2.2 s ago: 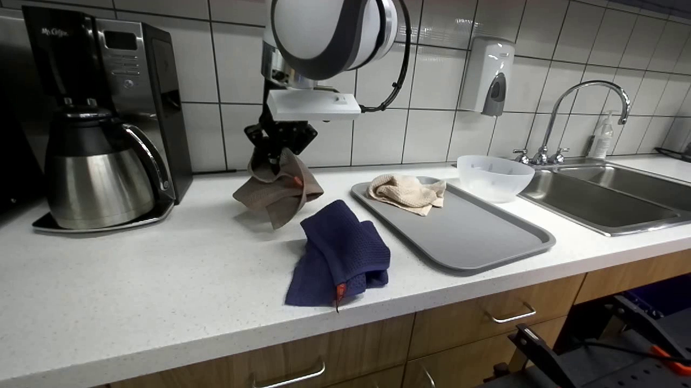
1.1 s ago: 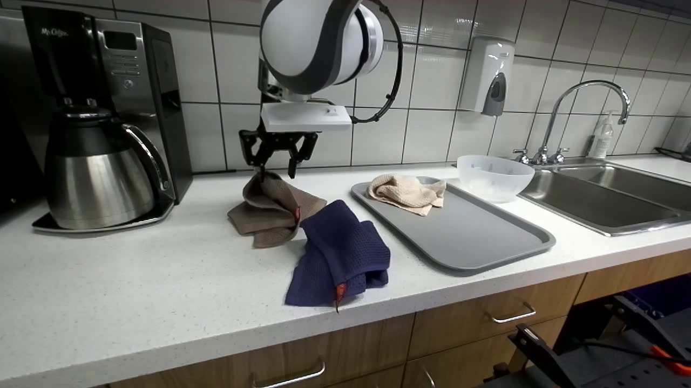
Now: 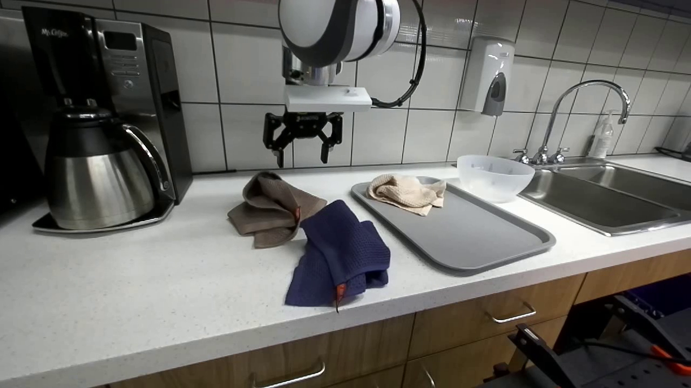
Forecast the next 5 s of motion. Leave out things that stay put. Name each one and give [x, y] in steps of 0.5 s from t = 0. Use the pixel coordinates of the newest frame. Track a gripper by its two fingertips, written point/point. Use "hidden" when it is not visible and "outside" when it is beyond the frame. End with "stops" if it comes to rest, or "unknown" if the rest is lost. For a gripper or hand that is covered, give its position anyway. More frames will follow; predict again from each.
gripper: [321, 160]/[282, 165] [325, 160]/[287, 165] [325, 162]/[286, 166] [326, 162]/[287, 167] [328, 165]/[290, 169] [342, 161]/[304, 164] [360, 158]/[323, 160] [380, 159]/[343, 161] [398, 162]/[362, 164] [412, 163]/[378, 166] [419, 169]/[385, 172]

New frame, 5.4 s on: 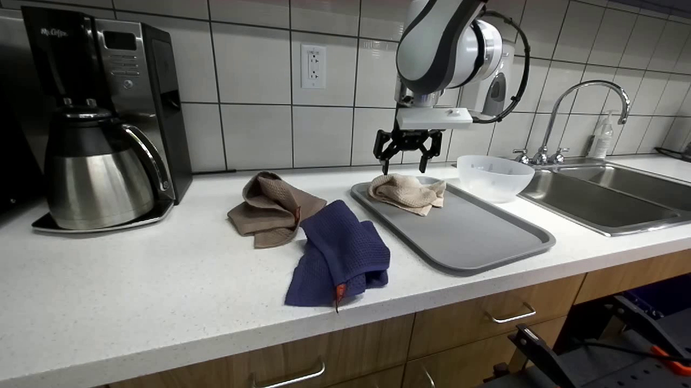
beige towel: [407, 193] [407, 193] [407, 193] [407, 193] [407, 194] [408, 195] [409, 195] [409, 194] [406, 190] [401, 185] [396, 179]
gripper: [420, 171]/[386, 174] [419, 173]/[387, 176] [416, 175]/[385, 178] [413, 178]/[382, 181] [413, 181]/[382, 184] [410, 185]/[384, 187] [400, 188]/[393, 188] [397, 187]/[395, 187] [394, 178]/[392, 178] [392, 163]/[389, 163] [389, 155]/[387, 155]

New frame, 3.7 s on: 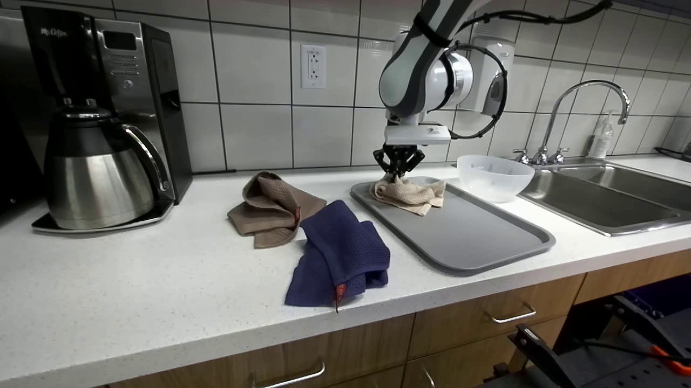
beige towel: [408, 193] [403, 188] [399, 182] [394, 177] [387, 172] [380, 168] [374, 165] [371, 163] [366, 158] [361, 157] [360, 161]
gripper: [396, 184]/[394, 184] [393, 170]/[391, 171] [391, 158]/[388, 158] [388, 151]/[385, 151] [383, 146]/[381, 146] [376, 141]/[374, 141] [368, 139]/[366, 139] [365, 135]/[363, 135] stops

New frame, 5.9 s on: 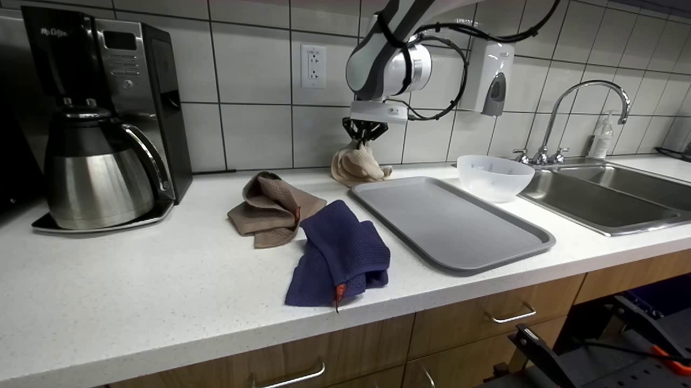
gripper: [361, 149]/[359, 149] [360, 154]/[358, 154] [364, 155]/[354, 155] [373, 153]/[347, 151] [372, 150]/[344, 149] [373, 149]/[345, 148] [374, 149]/[344, 147] [379, 150]/[348, 148] [387, 151]/[355, 149] [398, 153]/[364, 150] [410, 155]/[374, 152]

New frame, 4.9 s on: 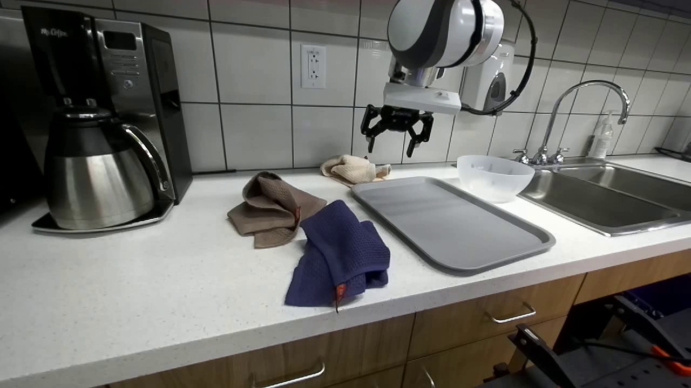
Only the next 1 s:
gripper: [406, 154]/[371, 152] [416, 153]/[379, 149] [420, 146]/[381, 142]

